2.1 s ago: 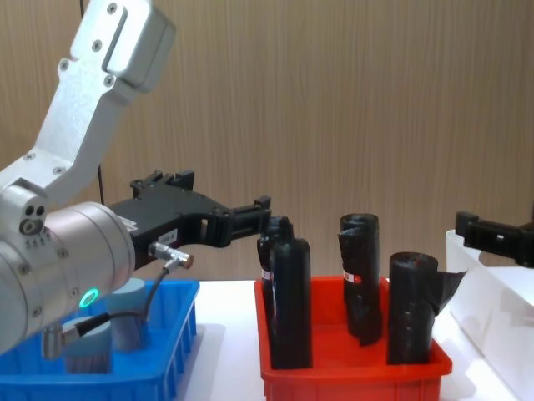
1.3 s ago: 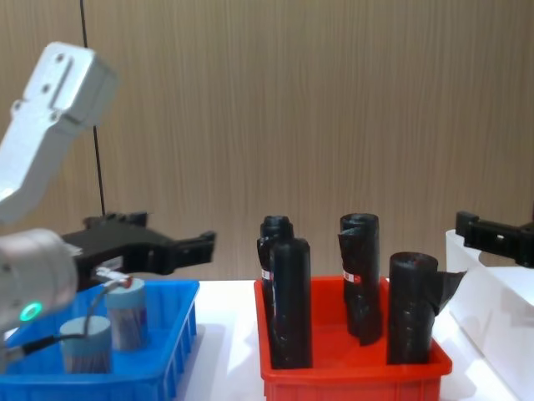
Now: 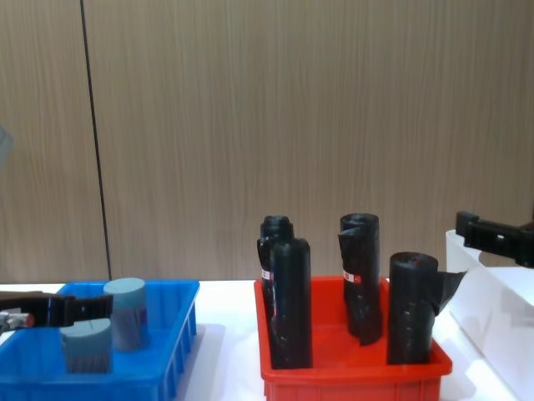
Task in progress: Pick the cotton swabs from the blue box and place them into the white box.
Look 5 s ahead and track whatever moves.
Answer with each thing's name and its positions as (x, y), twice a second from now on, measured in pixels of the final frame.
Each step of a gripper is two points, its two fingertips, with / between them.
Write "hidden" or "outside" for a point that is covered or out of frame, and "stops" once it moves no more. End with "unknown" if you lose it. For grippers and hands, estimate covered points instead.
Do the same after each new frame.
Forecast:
clear cotton swab container with blue lid: (87, 350) (86, 349) (86, 349) (87, 347) (97, 332) (124, 283) (159, 243) (201, 225) (248, 222) (285, 226) (302, 228)
left gripper: (40, 299)/(109, 306) (47, 311)/(110, 317) (53, 323)/(112, 329) (60, 331)/(114, 336) (69, 312)/(122, 317) (91, 259)/(146, 264) (126, 215)/(179, 223) (170, 193)/(218, 202) (217, 189)/(260, 198) (256, 189)/(293, 199) (274, 189)/(308, 199)
right gripper: (459, 223)/(532, 211) (459, 223)/(532, 211) (459, 223)/(532, 211) (459, 223)/(532, 211) (459, 223)/(532, 211) (459, 223)/(532, 211) (459, 223)/(532, 211) (459, 223)/(532, 211) (459, 223)/(532, 211) (458, 224)/(532, 211) (453, 234)/(525, 217)

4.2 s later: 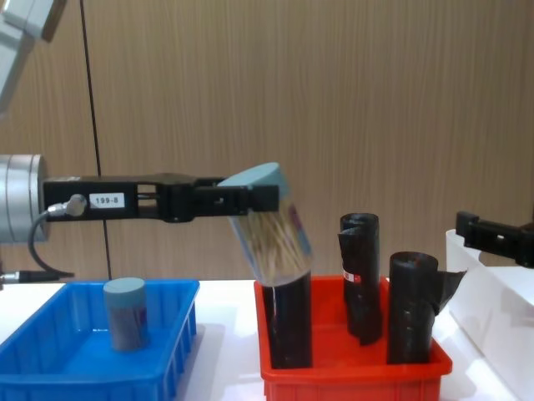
clear cotton swab container with blue lid: (266, 224) (297, 227) (306, 228) (309, 228) (310, 229) stops
left gripper: (236, 189)/(277, 199) (269, 189)/(304, 199) (278, 189)/(311, 199) (281, 189)/(313, 199) stops
right gripper: (459, 223)/(532, 211) (458, 224)/(532, 211) (450, 241)/(519, 222) (444, 254)/(501, 231) (433, 261)/(479, 235) (395, 256)/(435, 226) (356, 262)/(396, 229) (320, 272)/(361, 236) (294, 279)/(337, 241) (283, 275)/(312, 247) (279, 268)/(298, 248)

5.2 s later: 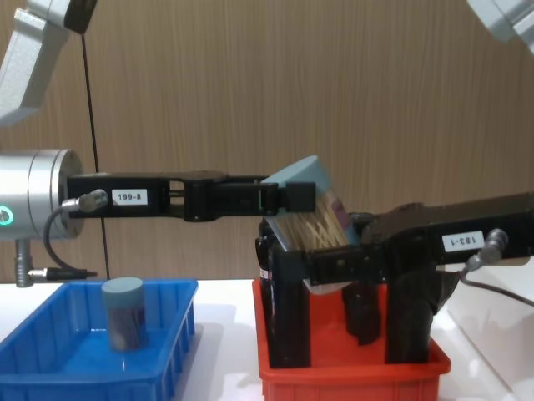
clear cotton swab container with blue lid: (314, 225) (315, 224) (312, 221) (340, 206) (427, 187) (501, 187) (532, 207) hidden hidden hidden hidden
left gripper: (283, 187)/(315, 197) (284, 186)/(315, 195) (296, 187)/(314, 201) (298, 187)/(314, 200) (298, 187)/(314, 200) (298, 187)/(314, 200) (298, 187)/(314, 200) (298, 187)/(314, 200) (299, 195)/(320, 211) (295, 208)/(330, 229) (287, 216)/(333, 242)
right gripper: (277, 266)/(296, 247) (279, 265)/(298, 246) (278, 261)/(298, 243) (311, 241)/(328, 226) (393, 217)/(411, 208) (469, 214)/(491, 205) (512, 226)/(532, 218) outside (528, 267)/(532, 253) (506, 267)/(532, 253) (483, 259)/(532, 245)

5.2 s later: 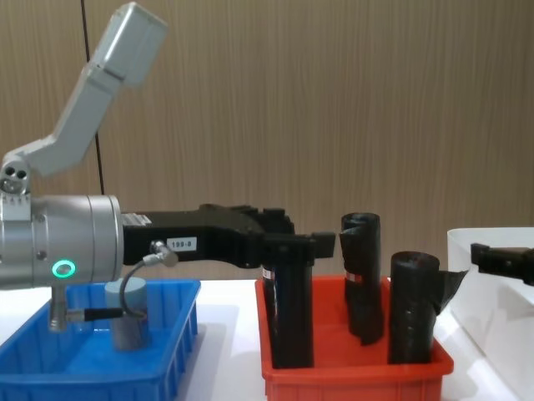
left gripper: (283, 218)/(332, 245) (267, 216)/(324, 245) (245, 208)/(309, 236) (220, 196)/(290, 222) (205, 188)/(279, 213) (193, 181)/(269, 205) stops
right gripper: (474, 254)/(532, 240) (461, 231)/(532, 217) (459, 224)/(532, 211) (459, 223)/(532, 211) (458, 224)/(532, 211) (457, 225)/(532, 211) (438, 243)/(510, 228) (424, 276)/(479, 251) (408, 293)/(455, 267) (393, 301)/(434, 277) (382, 293)/(420, 273)

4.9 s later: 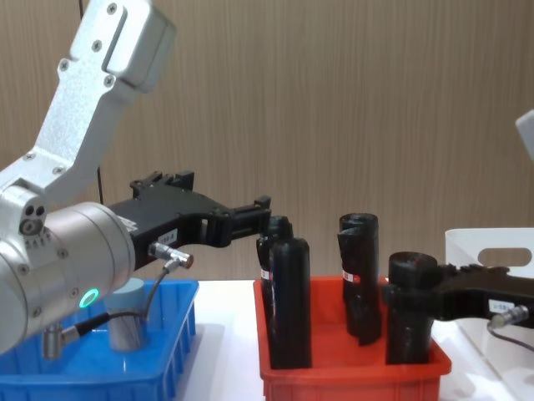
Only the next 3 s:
black garbage bag roll: (413, 315) (410, 315) (405, 280) (435, 218) (473, 178) hidden hidden
right gripper: (384, 294)/(422, 273) (375, 287)/(410, 272) (374, 241)/(411, 228) (405, 168)/(443, 157) (444, 129)/(482, 120) outside outside

